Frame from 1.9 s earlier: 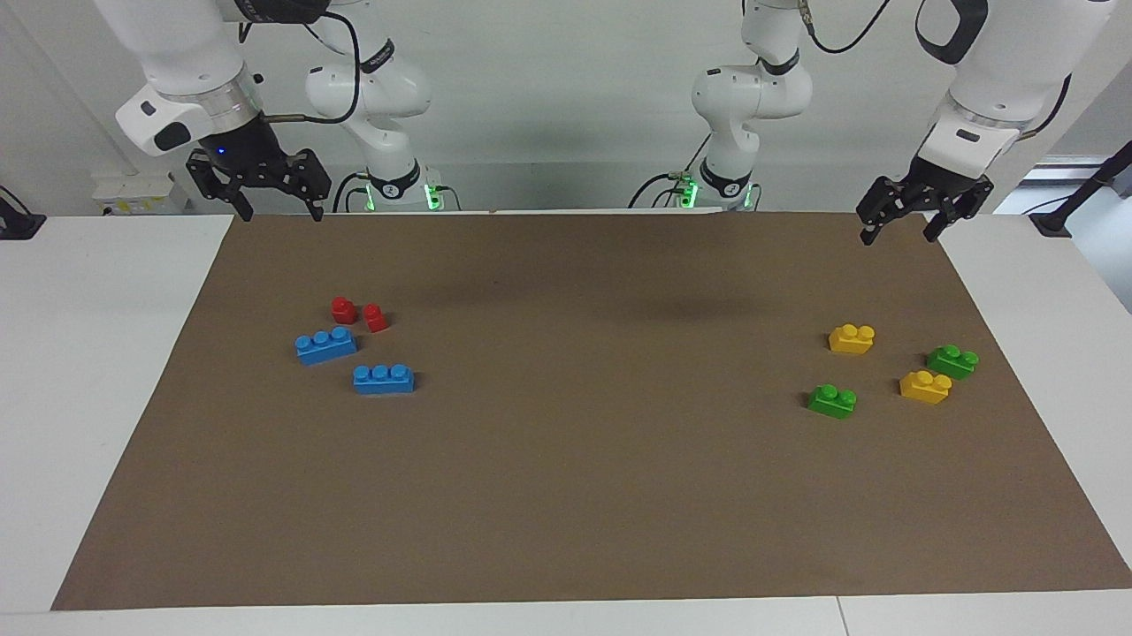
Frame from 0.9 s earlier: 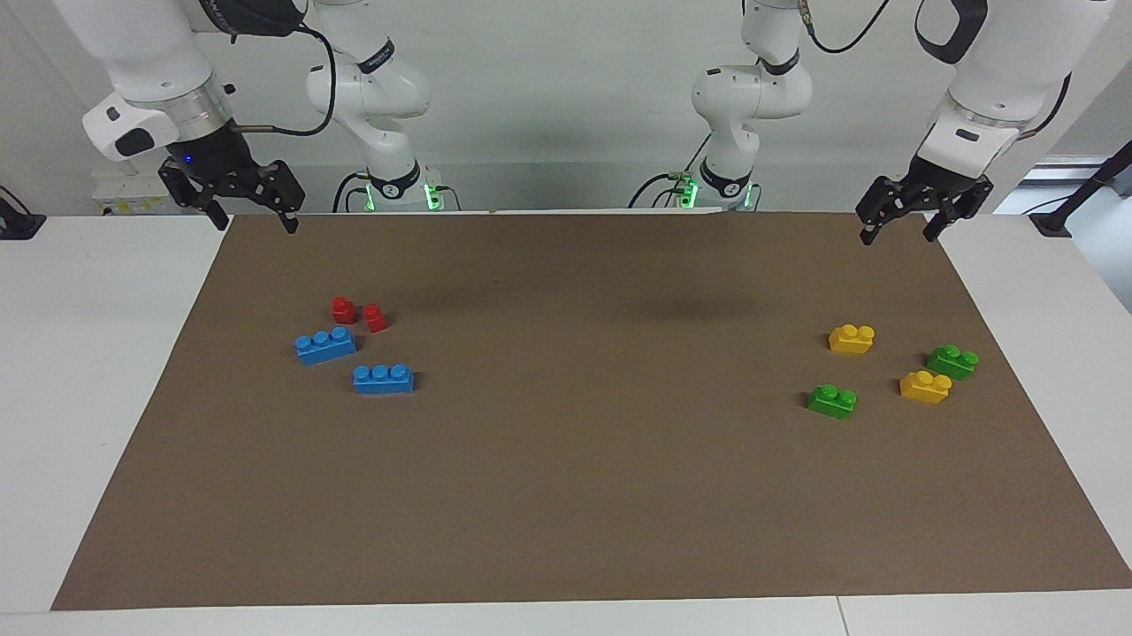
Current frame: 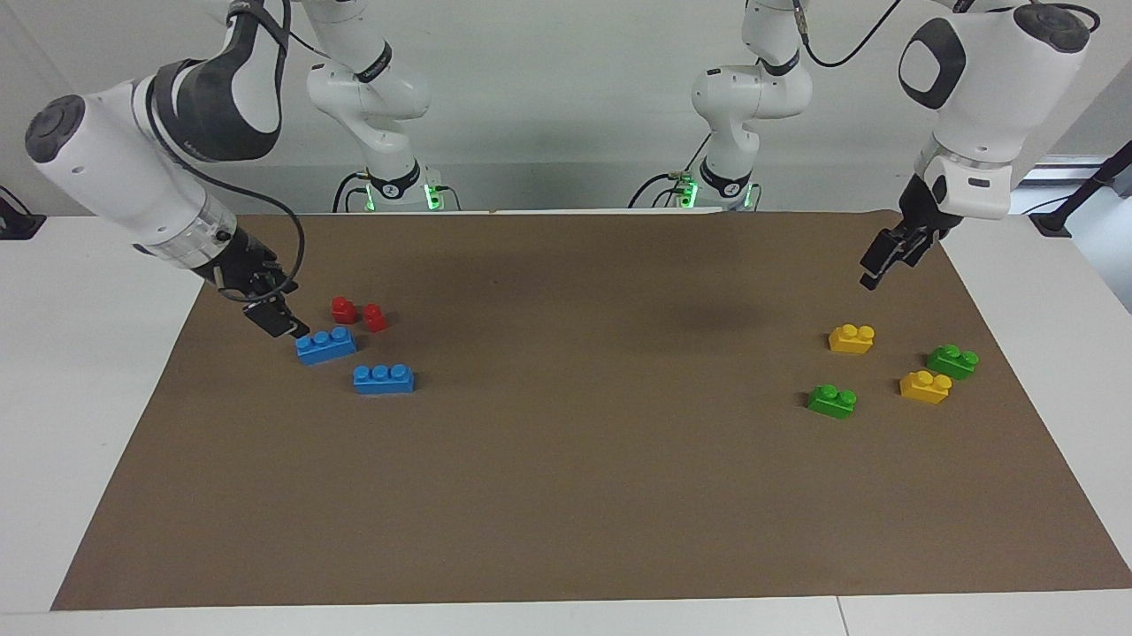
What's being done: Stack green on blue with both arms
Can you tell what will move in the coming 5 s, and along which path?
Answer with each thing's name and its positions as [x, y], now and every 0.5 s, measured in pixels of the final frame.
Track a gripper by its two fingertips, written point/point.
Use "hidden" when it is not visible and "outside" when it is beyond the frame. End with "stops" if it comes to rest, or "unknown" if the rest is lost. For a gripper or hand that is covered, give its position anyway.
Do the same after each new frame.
long blue brick: [384, 378] [384, 378] [384, 378] [384, 378] [384, 378] [384, 378] [384, 378] [387, 376] [402, 368] [544, 333] [612, 327]
green brick: [833, 401] [833, 401] [833, 401] [833, 401] [833, 401] [833, 401] [831, 403] [830, 390] [831, 350] [779, 307] [735, 288]
robot's left gripper: [872, 286]/[909, 264] [869, 354]/[888, 319] [880, 402]/[883, 362] [869, 423]/[865, 381] [855, 427]/[851, 386] [850, 427]/[847, 389] [846, 418]/[845, 403] [847, 414]/[846, 399] [849, 362]/[846, 347] [797, 319]/[794, 303] [754, 302]/[751, 287]
robot's right gripper: [294, 293]/[304, 333] [326, 326]/[326, 371] [340, 336]/[334, 382] [343, 344]/[337, 390] [353, 355]/[347, 400] [358, 356]/[353, 400] [366, 365]/[363, 399] [369, 376]/[369, 390] [384, 366]/[383, 383] [528, 326]/[527, 344] [593, 319]/[592, 334]

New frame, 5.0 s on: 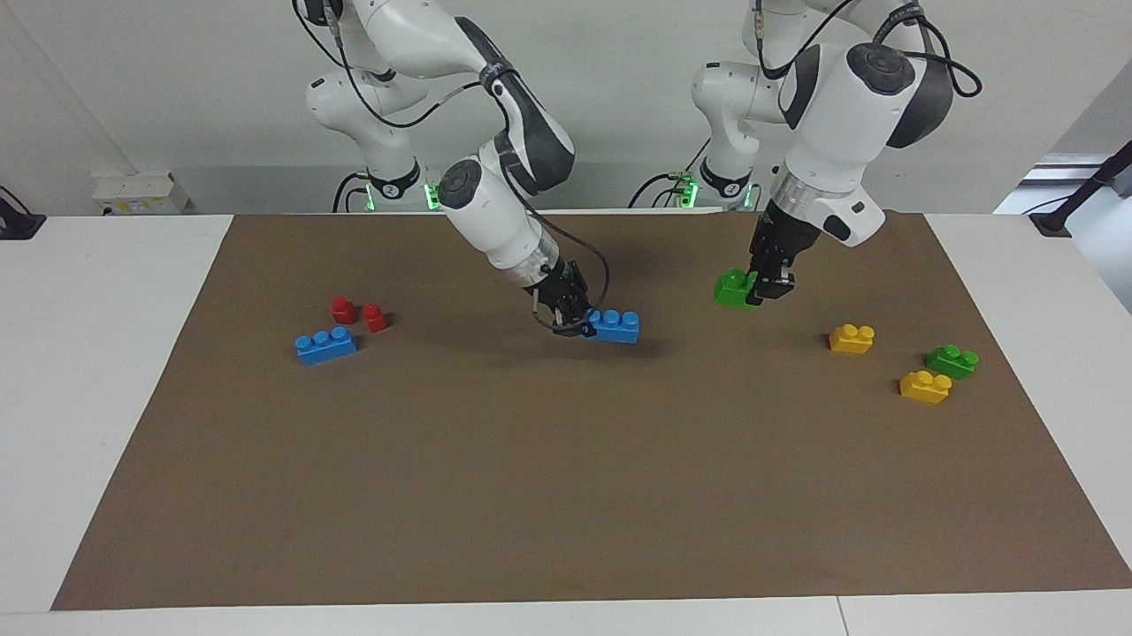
green brick: [736, 288] [711, 287] [667, 292] [641, 307] [621, 320] [614, 320] [610, 325] stops
robot's left gripper: [755, 302]/[752, 287] [727, 301]/[725, 286] [684, 305]/[682, 291] [658, 320]/[656, 305] [636, 330]/[633, 317] [628, 329]/[625, 316] [625, 334]/[622, 321] [626, 341]/[622, 322] [658, 354]/[655, 317] [756, 371]/[758, 333] [832, 372]/[853, 339]
robot's right gripper: [593, 319]/[592, 334] [595, 324]/[595, 339] [594, 331]/[596, 345] [588, 334]/[590, 347] [587, 335]/[589, 348] [587, 335]/[589, 348] [587, 335]/[589, 348] [587, 335]/[588, 349] [565, 329]/[565, 368] [493, 334]/[496, 375] [401, 311]/[419, 346]

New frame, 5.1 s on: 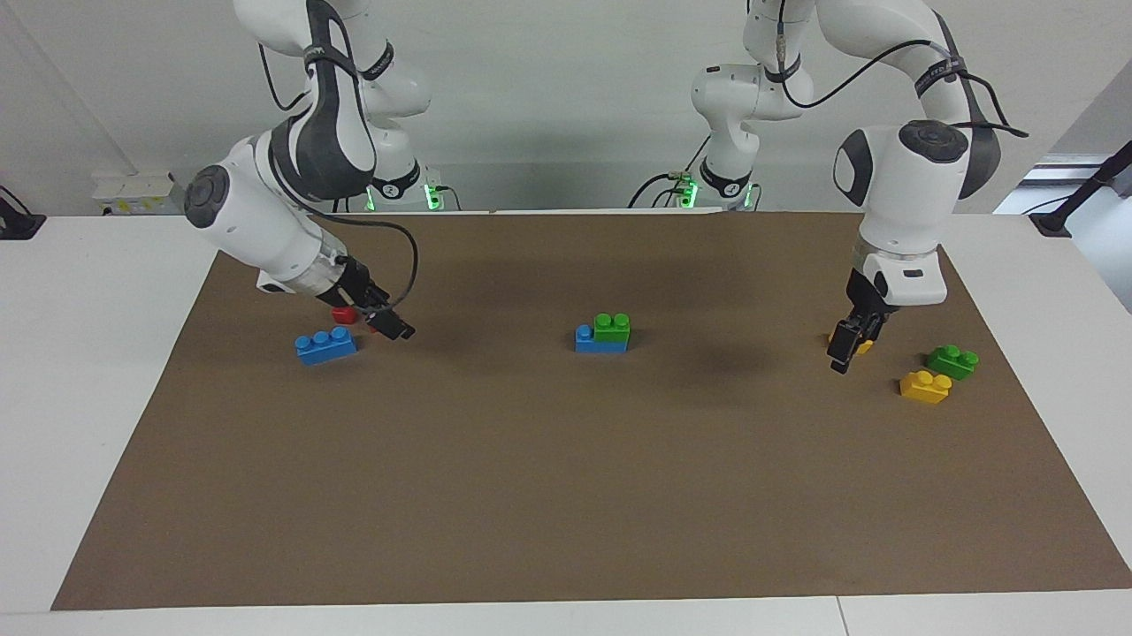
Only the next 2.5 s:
robot's left gripper: [842, 369]/[870, 339] [861, 335]/[912, 320] [864, 265]/[922, 256] stops
robot's right gripper: [387, 302]/[411, 334] [310, 252]/[357, 265] [257, 235]/[321, 236] stops

